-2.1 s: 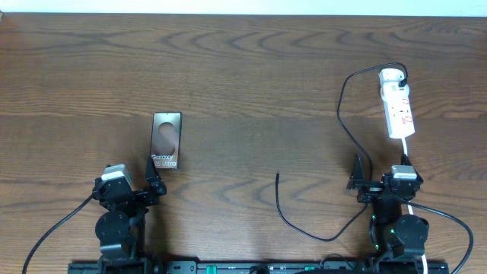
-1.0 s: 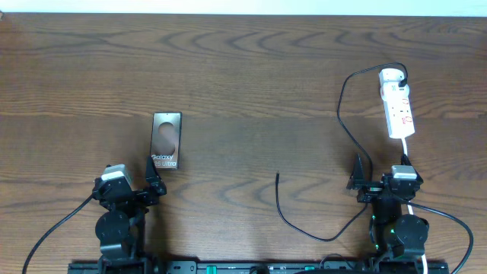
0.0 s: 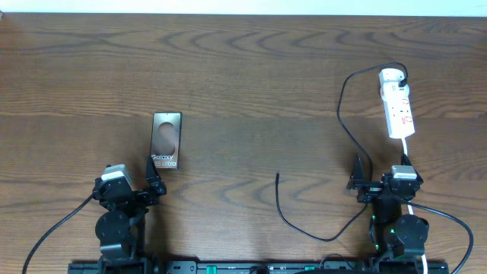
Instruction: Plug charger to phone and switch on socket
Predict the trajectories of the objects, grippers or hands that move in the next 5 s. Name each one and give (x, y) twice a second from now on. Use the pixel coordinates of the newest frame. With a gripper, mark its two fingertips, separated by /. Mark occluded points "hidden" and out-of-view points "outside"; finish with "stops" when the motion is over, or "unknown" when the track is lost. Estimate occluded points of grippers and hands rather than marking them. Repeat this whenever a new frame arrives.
robot's left gripper: (114, 166)/(151, 158) (114, 166)/(151, 158) (114, 166)/(151, 158) (114, 166)/(151, 158) (114, 166)/(151, 158) (114, 166)/(151, 158) (114, 165)/(151, 158) (113, 165)/(149, 157) (101, 129)/(142, 119) (108, 114)/(147, 106) (110, 106)/(148, 98)

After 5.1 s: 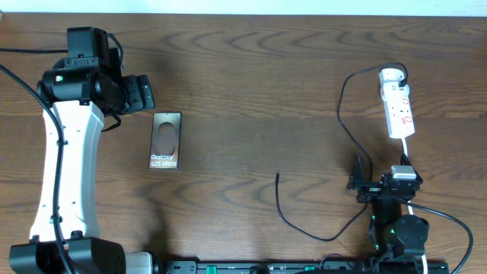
robot's left gripper: (110, 105)/(148, 97) (133, 110)/(169, 109) (147, 118)/(178, 118) (146, 120)/(180, 120) (147, 126)/(181, 126) (149, 135)/(182, 135) (149, 141)/(182, 141) stops

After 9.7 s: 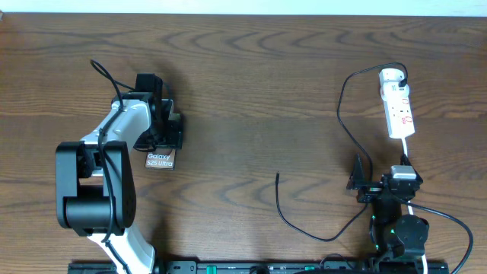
Galaxy S25 Ultra phone: (164, 141) (164, 141) (164, 141) (164, 141) (164, 141) (162, 134) (161, 127) (164, 121) (178, 113) (193, 105) (198, 99)
robot's left gripper: (153, 144)/(178, 146) (154, 145)/(178, 146) (154, 145)/(178, 146) (154, 145)/(178, 145) (154, 145)/(178, 145) (153, 145)/(178, 146) (150, 135)/(176, 136) (153, 129)/(180, 126) (186, 122)/(202, 106) (198, 117)/(198, 88) (203, 115)/(198, 83)

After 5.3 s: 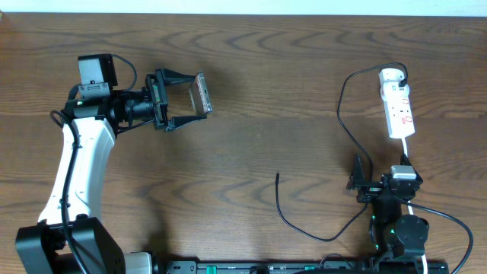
Galaxy S25 Ultra phone: (200, 95) (186, 128) (176, 138) (165, 147) (163, 149) (163, 149) (163, 149) (164, 149) (170, 149) (178, 147) (181, 147)
robot's left gripper: (203, 112)/(197, 80) (189, 144)/(186, 116) (168, 160)/(169, 133) (166, 162)/(167, 135) (165, 162)/(167, 135) (165, 162)/(167, 135) (165, 162)/(167, 135) (166, 162)/(168, 135) (173, 162)/(176, 135) (184, 161)/(188, 134) (184, 160)/(189, 133)
robot's right gripper: (358, 155)/(400, 156) (358, 155)/(400, 156) (358, 155)/(400, 156) (357, 154)/(400, 155) (331, 157)/(370, 141) (303, 104)/(322, 96) (237, 108)/(240, 108) (196, 140)/(207, 141) (183, 148)/(198, 146) (182, 148)/(192, 146) (184, 147)/(191, 145)

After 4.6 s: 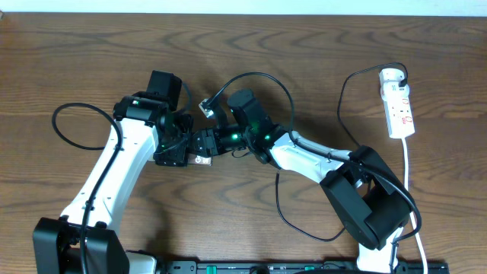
Galaxy S25 Ultra phone: (180, 147) (181, 147) (182, 148) (183, 147) (183, 147) (187, 144) (192, 141) (197, 137) (230, 101) (235, 78) (221, 64)
robot's left gripper: (184, 161)/(188, 133) (184, 160)/(188, 133) (187, 160)/(188, 133) (188, 160)/(187, 133) (187, 159)/(186, 132) (187, 156)/(186, 132) (188, 156)/(187, 131) (190, 158)/(190, 126) (190, 126)/(198, 90) (196, 73)/(206, 41) (196, 50)/(204, 20)
robot's right gripper: (183, 148)/(192, 146) (184, 147)/(191, 145) (184, 146)/(190, 145) (183, 145)/(188, 144) (183, 145)/(186, 145) (185, 146)/(185, 146) (185, 147)/(185, 147) (200, 131)/(200, 131) (250, 93)/(250, 93) (245, 50)/(245, 51) (220, 58)/(220, 59)

